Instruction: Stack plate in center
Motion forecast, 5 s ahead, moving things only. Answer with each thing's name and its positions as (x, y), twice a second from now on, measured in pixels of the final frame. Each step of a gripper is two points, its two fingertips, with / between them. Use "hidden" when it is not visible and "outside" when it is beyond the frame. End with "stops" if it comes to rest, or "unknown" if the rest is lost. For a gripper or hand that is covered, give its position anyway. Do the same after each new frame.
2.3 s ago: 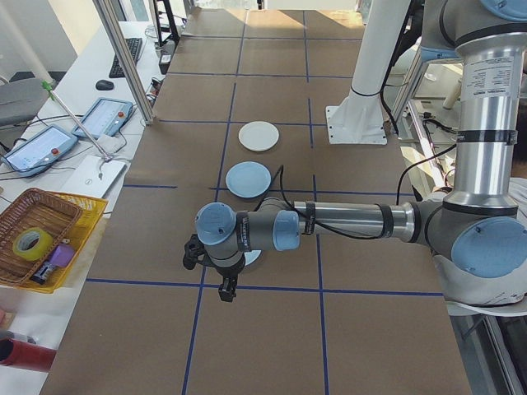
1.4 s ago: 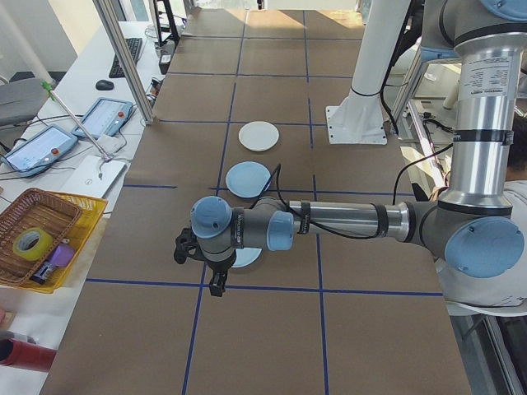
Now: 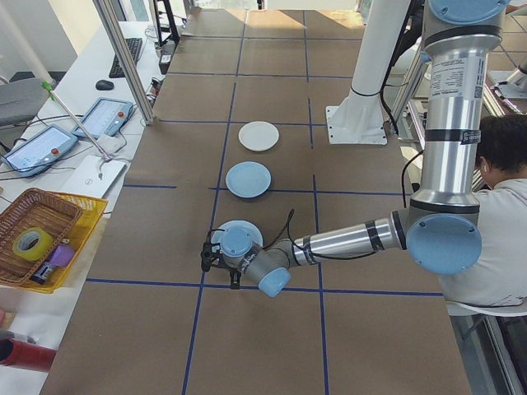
light blue plate: (238, 244) (238, 243) (237, 242) (236, 236) (232, 219) (227, 202) (230, 192) (238, 186) (245, 181) stops
robot gripper: (235, 288)/(236, 280) (234, 284)/(235, 276) (233, 281)/(234, 273) (232, 273)/(234, 265) (231, 254)/(233, 247) (230, 236)/(232, 229) (234, 221)/(236, 214) (242, 209)/(243, 202) (250, 196)/(251, 189) (257, 182)/(258, 175) (264, 166)/(265, 160)

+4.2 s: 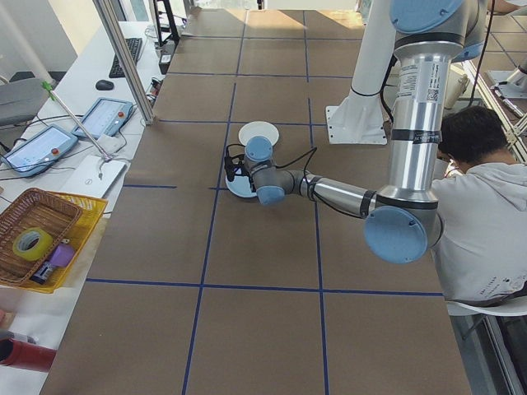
white plate: (259, 136) (259, 136) (259, 136) (259, 136) (259, 136) (259, 136) (259, 129) (260, 122) (256, 140) (252, 158) (248, 173)
robot gripper: (253, 192)/(254, 184) (260, 176)/(260, 169) (266, 161)/(267, 154) (269, 155)/(270, 149) (271, 152)/(272, 146) (271, 151)/(272, 146) (269, 147)/(269, 141) (266, 141)/(267, 135) (259, 160)/(260, 154) (253, 180)/(254, 173) (247, 195)/(248, 188)

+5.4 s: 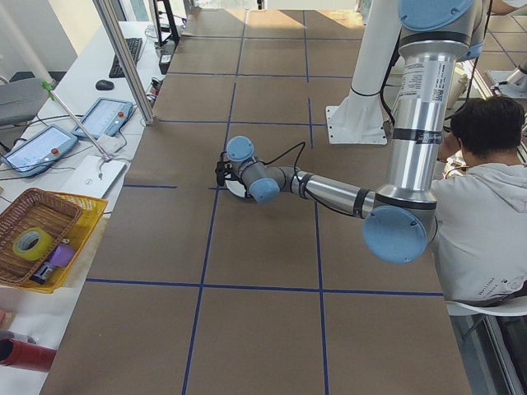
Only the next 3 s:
robot gripper: (246, 197)/(247, 189) (234, 226)/(236, 219) (222, 255)/(224, 248) (214, 277)/(217, 271) (217, 283)/(220, 276) (219, 287)/(222, 281) (220, 288)/(223, 281)

